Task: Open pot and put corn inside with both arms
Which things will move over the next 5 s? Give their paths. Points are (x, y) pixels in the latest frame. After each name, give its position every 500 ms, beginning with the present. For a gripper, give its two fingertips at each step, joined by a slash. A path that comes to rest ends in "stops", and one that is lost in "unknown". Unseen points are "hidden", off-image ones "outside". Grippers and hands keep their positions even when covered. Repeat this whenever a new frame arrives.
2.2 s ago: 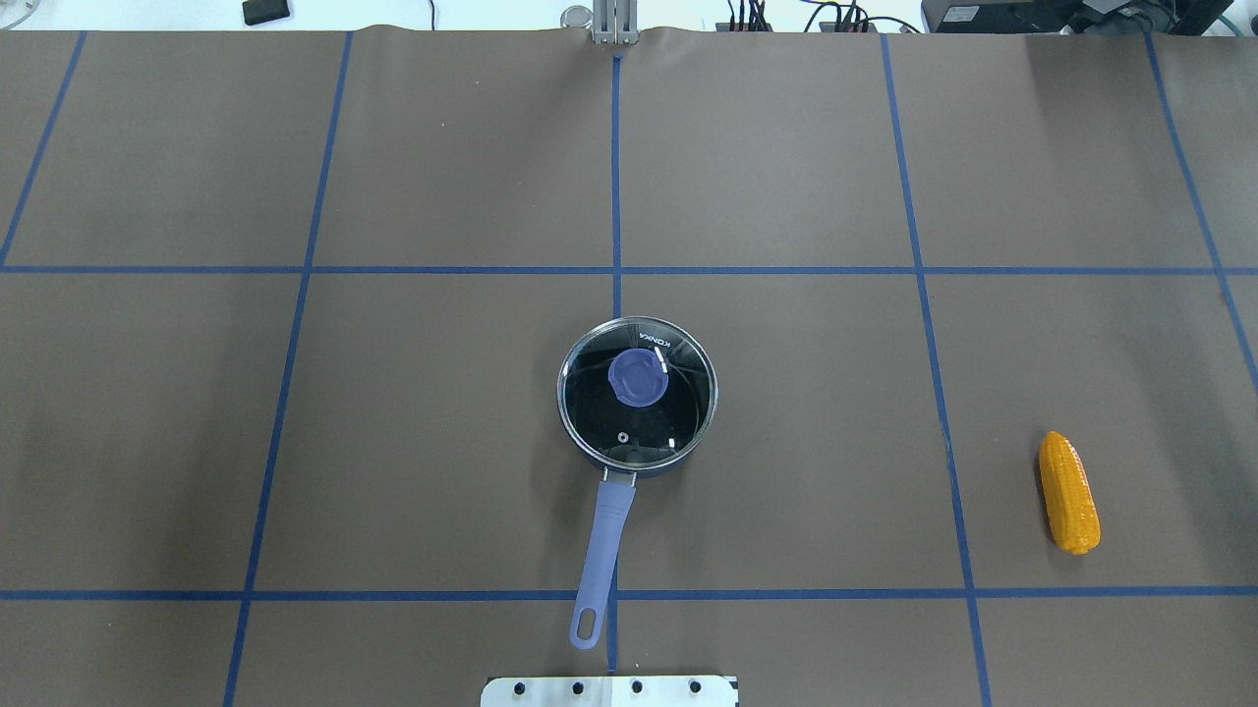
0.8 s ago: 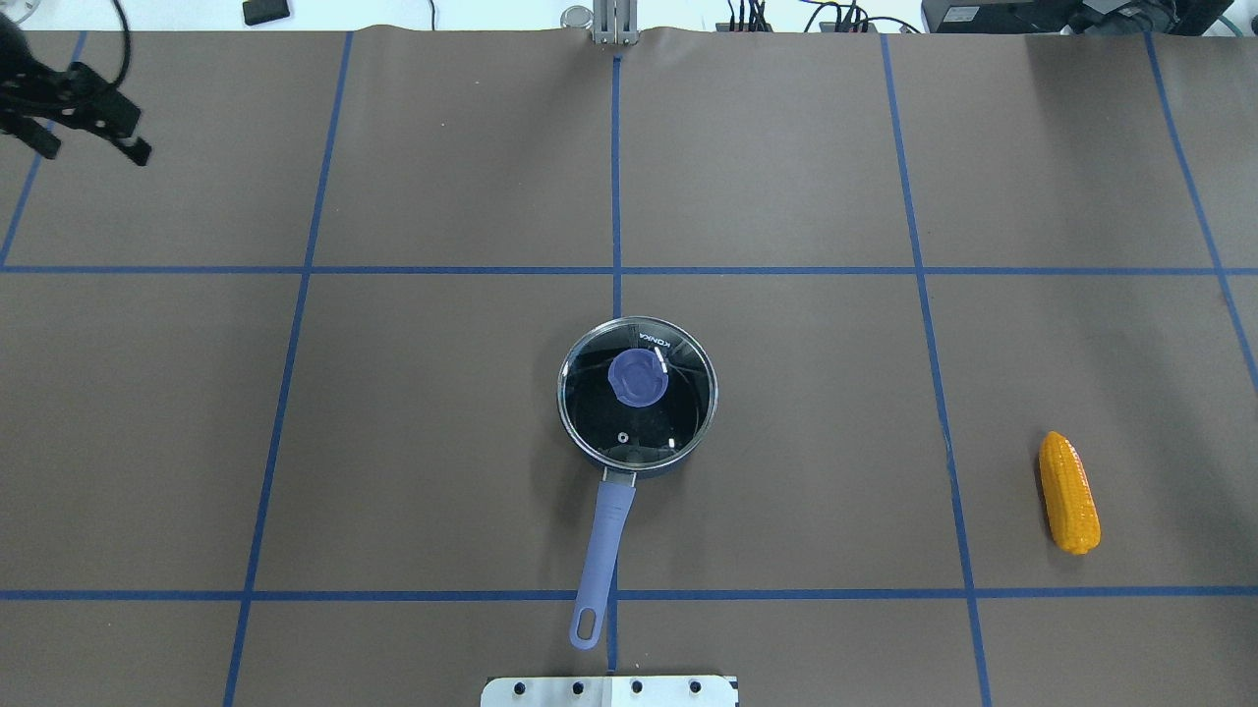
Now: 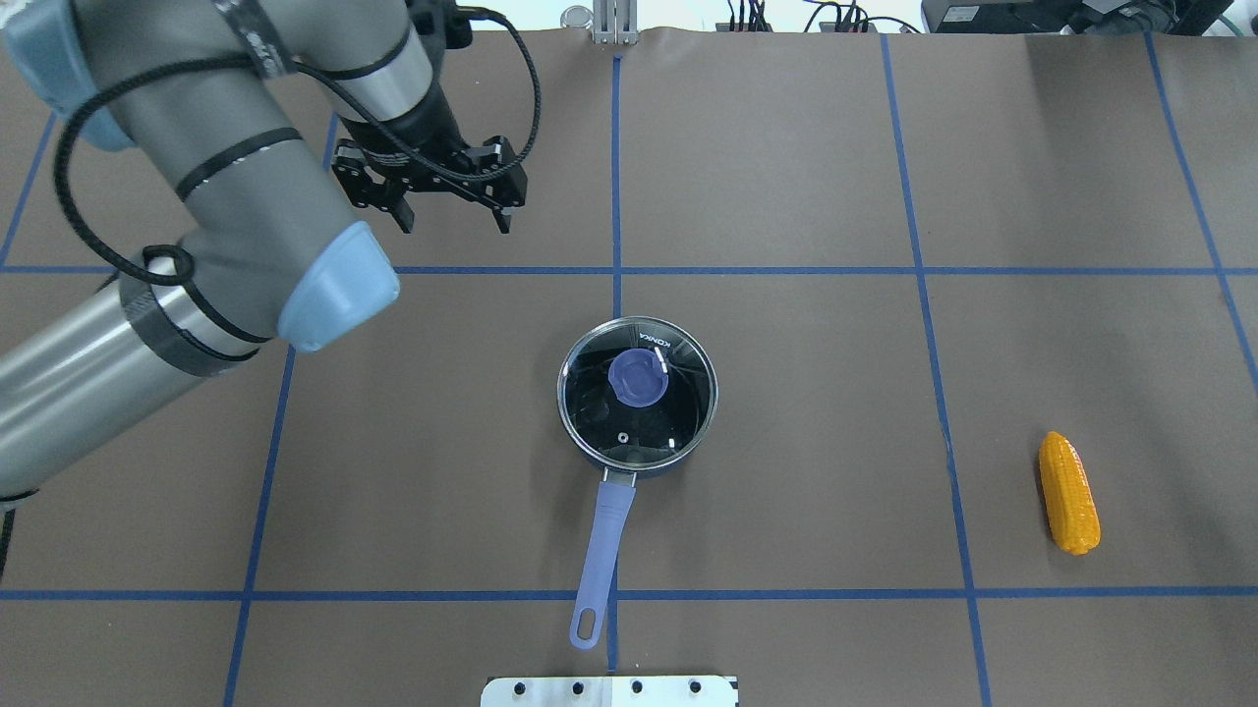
glass lid with blue knob: (637, 393) (637, 393) (637, 393) (637, 393) (637, 393) (639, 393) (640, 385) (613, 343) (543, 288) (495, 264) (457, 248)
robot's left gripper: (415, 225)/(503, 226) (556, 291)/(643, 293) (606, 331)/(692, 336) (594, 348)/(678, 354) (598, 375)/(678, 381) (609, 381)/(671, 385) (615, 377)/(672, 381) (590, 328)/(650, 330) (507, 271)/(568, 276) (447, 242)/(506, 250) (416, 223)/(475, 233)
robot's right gripper: outside (1120, 349)/(1202, 352) (1052, 387)/(1131, 387) (1038, 406)/(1116, 403) (1032, 416)/(1110, 412) (1030, 420)/(1107, 415) (1024, 433)/(1100, 426) (1029, 469)/(1102, 454) (1039, 489)/(1110, 471) (1043, 511)/(1113, 493) (1036, 520)/(1098, 503)

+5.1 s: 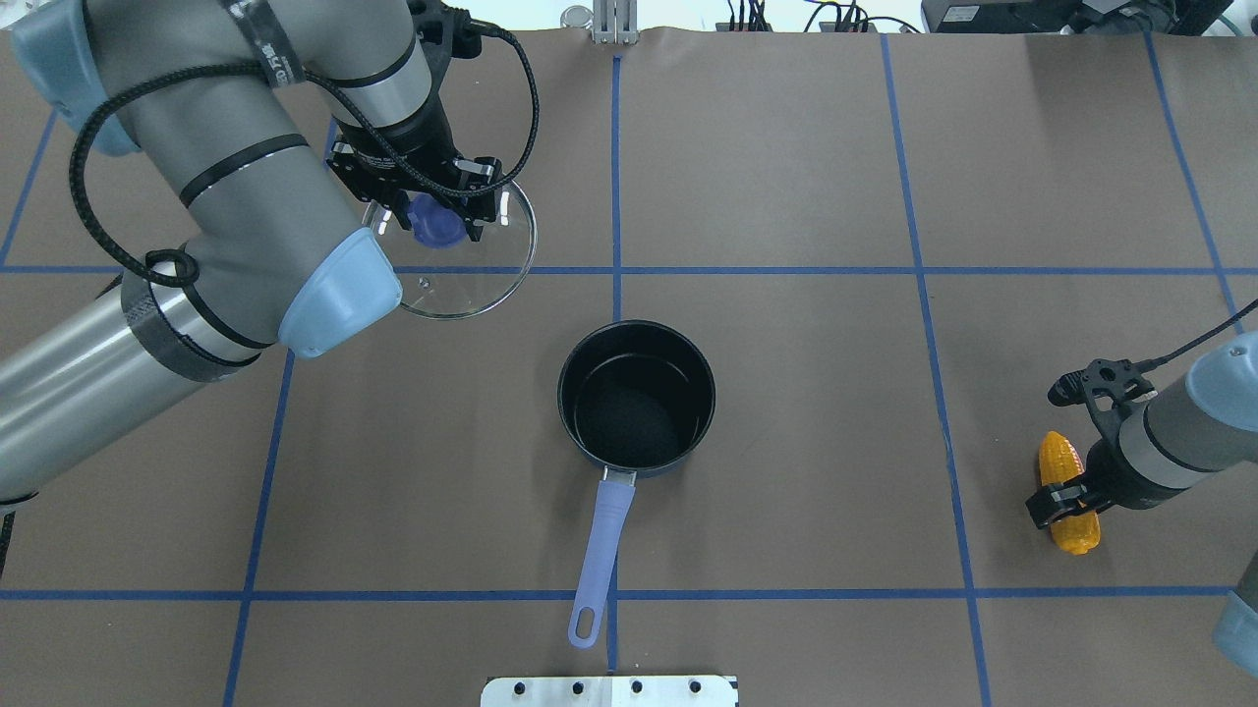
glass lid with blue knob: (452, 245) (420, 245) (377, 250) (317, 263) (256, 276) (210, 299) (183, 316) (180, 334) (177, 352) stops
yellow corn cob: (1069, 493) (1049, 486) (997, 460) (887, 402) (778, 344) (680, 363) (642, 404) stops
robot's left gripper: (413, 222)/(472, 232) (390, 215)/(448, 227) (344, 229)/(399, 245) (284, 247)/(336, 266) (214, 260)/(261, 282) (171, 282)/(213, 302) (149, 299)/(190, 317) (130, 318)/(171, 335) (116, 318)/(171, 341) (36, 246)/(103, 269) outside
robot's right gripper: (1038, 520)/(1094, 504) (1045, 518)/(1073, 510) (996, 470)/(1025, 463) (872, 376)/(904, 372) (743, 360)/(776, 353) (639, 367)/(671, 361) (625, 406)/(662, 399) (616, 417)/(693, 400) (650, 349)/(727, 336) (776, 248)/(855, 236) (960, 199)/(1045, 189)

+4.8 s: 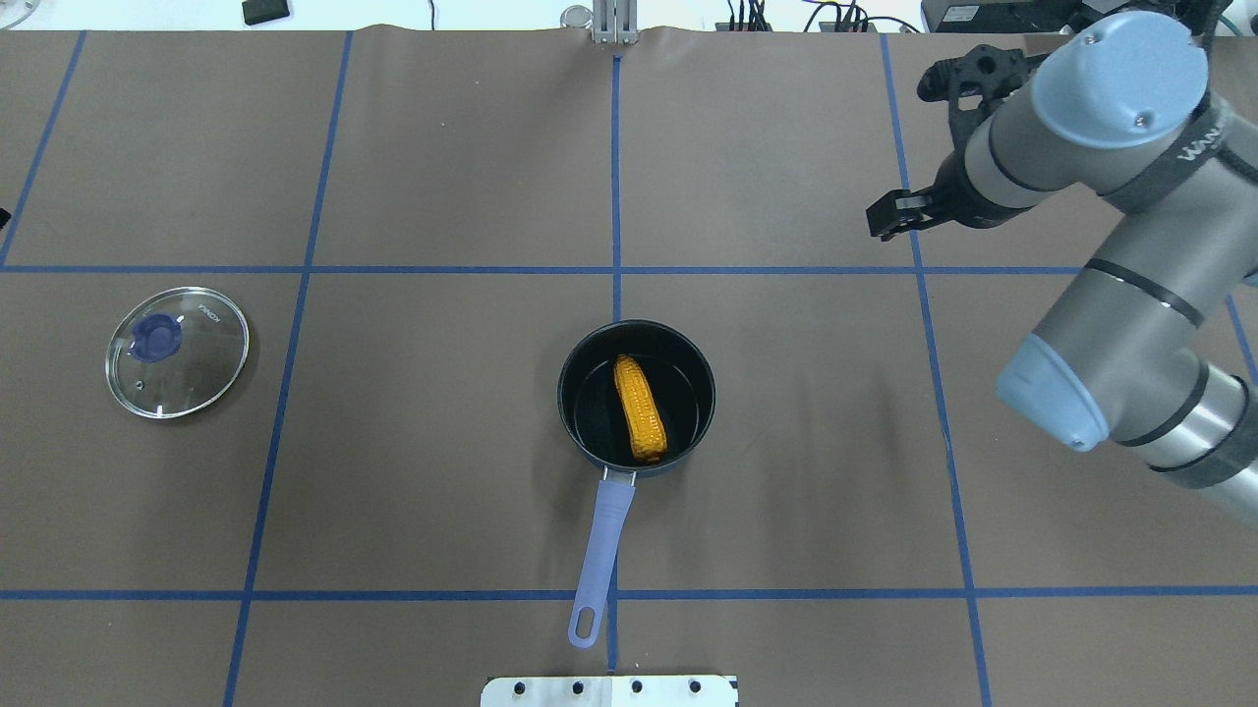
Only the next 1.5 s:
robot's left gripper: outside/(3, 226) outside outside outside
robot's right gripper: (885, 230)/(966, 217) (1087, 162)/(1180, 151) outside outside

